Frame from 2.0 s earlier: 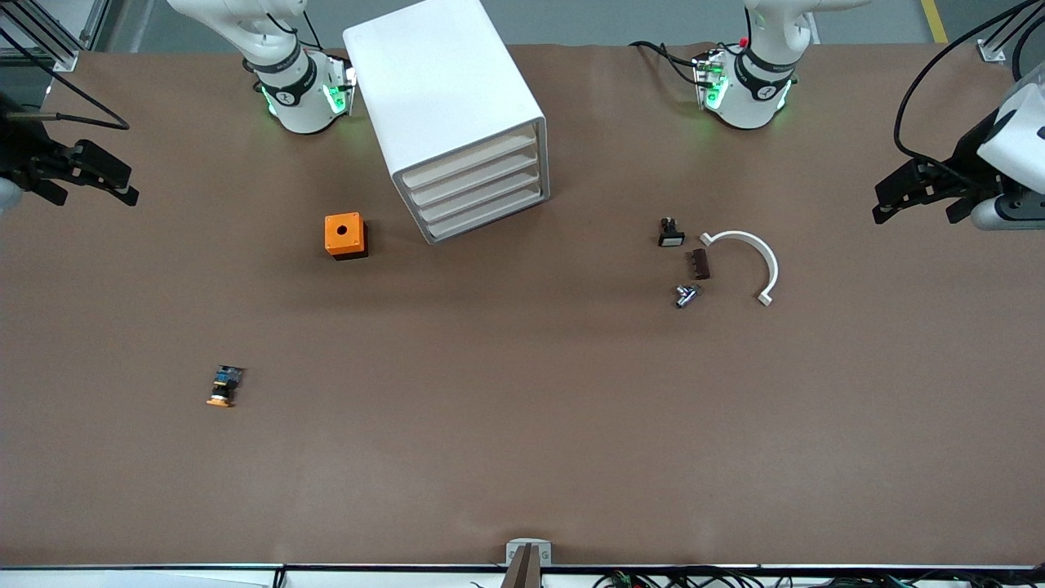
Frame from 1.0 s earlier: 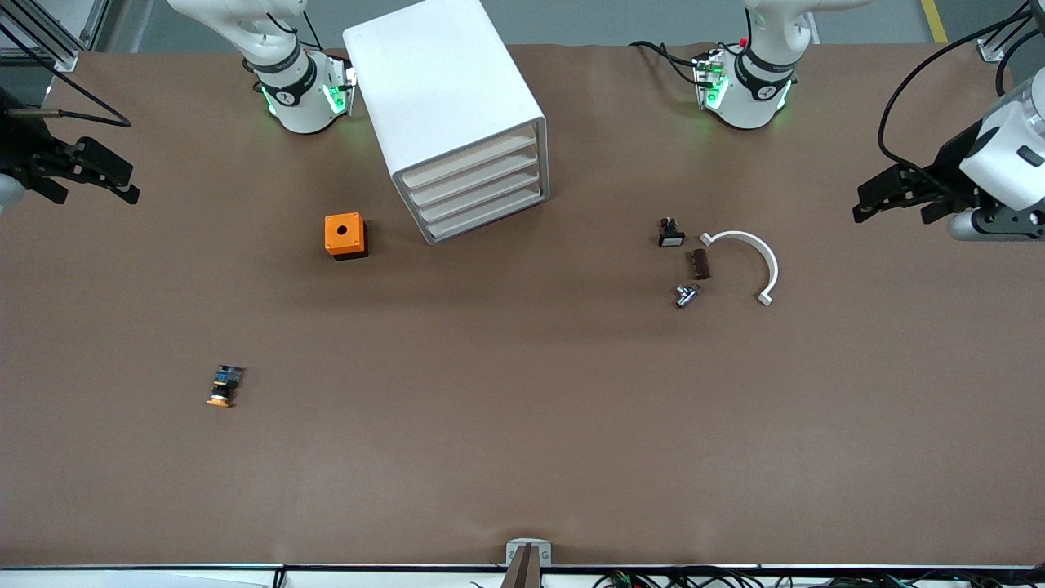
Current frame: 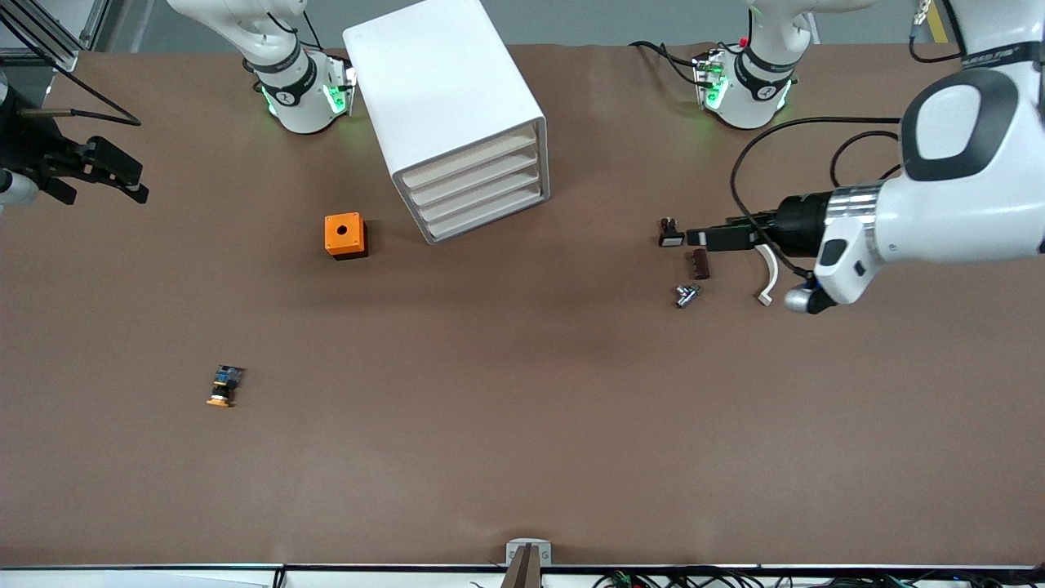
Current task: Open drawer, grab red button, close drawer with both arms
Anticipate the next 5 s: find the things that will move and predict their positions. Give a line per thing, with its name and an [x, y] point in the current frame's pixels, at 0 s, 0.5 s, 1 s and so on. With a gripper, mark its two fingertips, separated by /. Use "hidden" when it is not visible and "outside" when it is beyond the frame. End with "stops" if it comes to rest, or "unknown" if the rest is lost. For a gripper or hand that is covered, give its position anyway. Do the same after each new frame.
robot's left gripper: [688, 238]/[724, 226] [604, 235]/[642, 215] [545, 254]/[578, 215] [531, 249]/[549, 206] [536, 227]/[545, 187] [531, 205]/[534, 178] [523, 198]/[523, 179] [520, 175]/[519, 159] [520, 165]/[518, 150] [514, 151]/[512, 140] [513, 146]/[512, 143]
robot's right gripper: [77, 199]/[144, 197] [78, 199]/[145, 197] [81, 199]/[147, 197] [84, 198]/[149, 197] [85, 197]/[150, 196] [87, 203]/[150, 203] [118, 247]/[176, 248] [121, 257]/[175, 262] [168, 248]/[221, 264] [223, 236]/[273, 260] [275, 224]/[322, 253]

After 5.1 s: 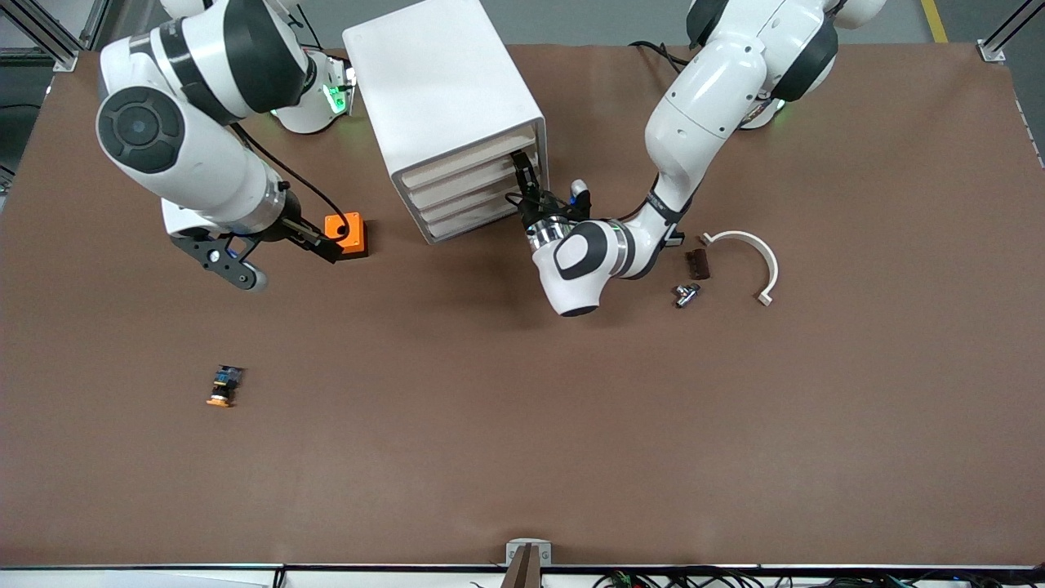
white drawer: [451, 113] [463, 141] [475, 170] [483, 190] [488, 202] stops
red push button with black body: hidden hidden [513, 196] [515, 203] [521, 216] [522, 217] [523, 218] [509, 230] [474, 253] [354, 324] [285, 363]
robot's left gripper: [513, 149]/[512, 147] [520, 163]/[520, 161] [531, 187]/[530, 185] [544, 218]/[544, 216] [550, 230]/[550, 228] [555, 242]/[553, 228] [567, 263]/[566, 243] [570, 284]/[576, 254] [571, 302]/[589, 262] [574, 315]/[601, 275] [599, 330]/[633, 297]
robot's right gripper: [287, 222]/[333, 252] [325, 217]/[368, 250] [402, 213]/[438, 247] [461, 201]/[493, 235] [492, 190]/[521, 225] [512, 191]/[538, 225] [519, 201]/[539, 228] [528, 209]/[540, 224] [474, 241]/[490, 255] [345, 310]/[365, 319] [272, 354]/[292, 358]

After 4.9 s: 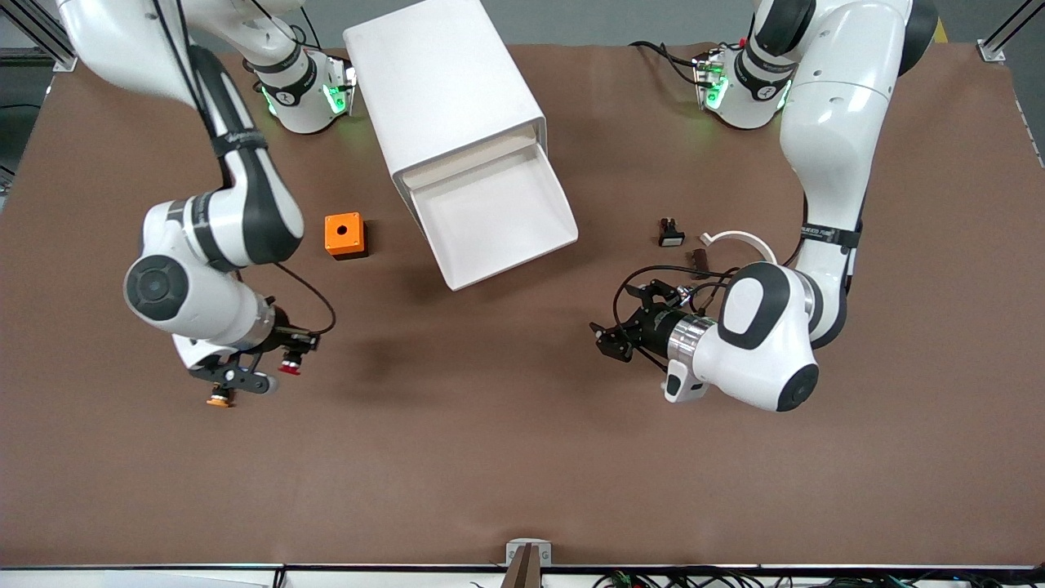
white drawer: [488, 203] [488, 203] [488, 203] [488, 203] [484, 194] [478, 181] [472, 168] [465, 149] [457, 128] [451, 113] [451, 113]
red push button with black body: [292, 356] [267, 380] [273, 385] stops
robot's left gripper: [594, 326]/[626, 291] [596, 343]/[631, 312] [579, 337]/[620, 312] [544, 312]/[585, 288] [520, 288]/[561, 267] [505, 271]/[547, 252] [487, 244]/[529, 228] [473, 226]/[514, 209] [462, 210]/[502, 192] [454, 198]/[492, 178] [453, 203]/[493, 184]
robot's right gripper: [291, 341]/[311, 346] [262, 370]/[281, 372] [269, 375]/[287, 376] [264, 376]/[282, 377] [252, 376]/[289, 378] [230, 371]/[275, 373] [182, 331]/[234, 333] [140, 278]/[199, 278] [138, 274]/[197, 275] [117, 276]/[177, 278] [95, 265]/[157, 268]

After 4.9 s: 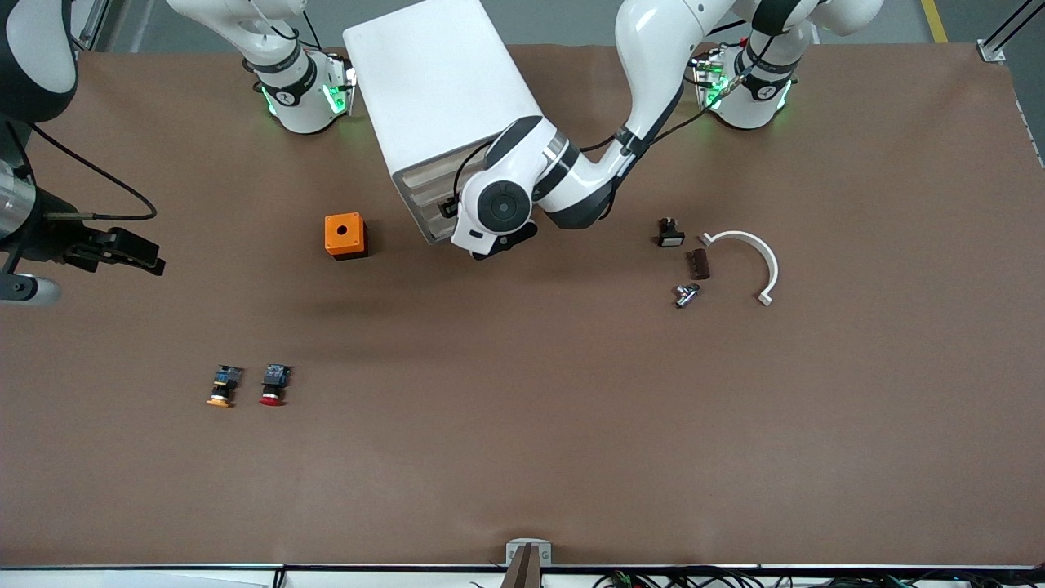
robot's left gripper: [453, 201]/[493, 182] [468, 226]/[512, 205] [590, 210]/[644, 196] [738, 211]/[800, 206] [819, 228]/[883, 223] [854, 212]/[918, 210] [870, 209]/[935, 207] [880, 210]/[948, 209] stops
robot's right gripper: [99, 266]/[160, 269] [86, 258]/[148, 262] [87, 248]/[149, 252] [83, 213]/[146, 217] [78, 188]/[142, 191] [81, 189]/[145, 192] [88, 188]/[152, 190] [92, 189]/[157, 190] [83, 197]/[148, 199] stops

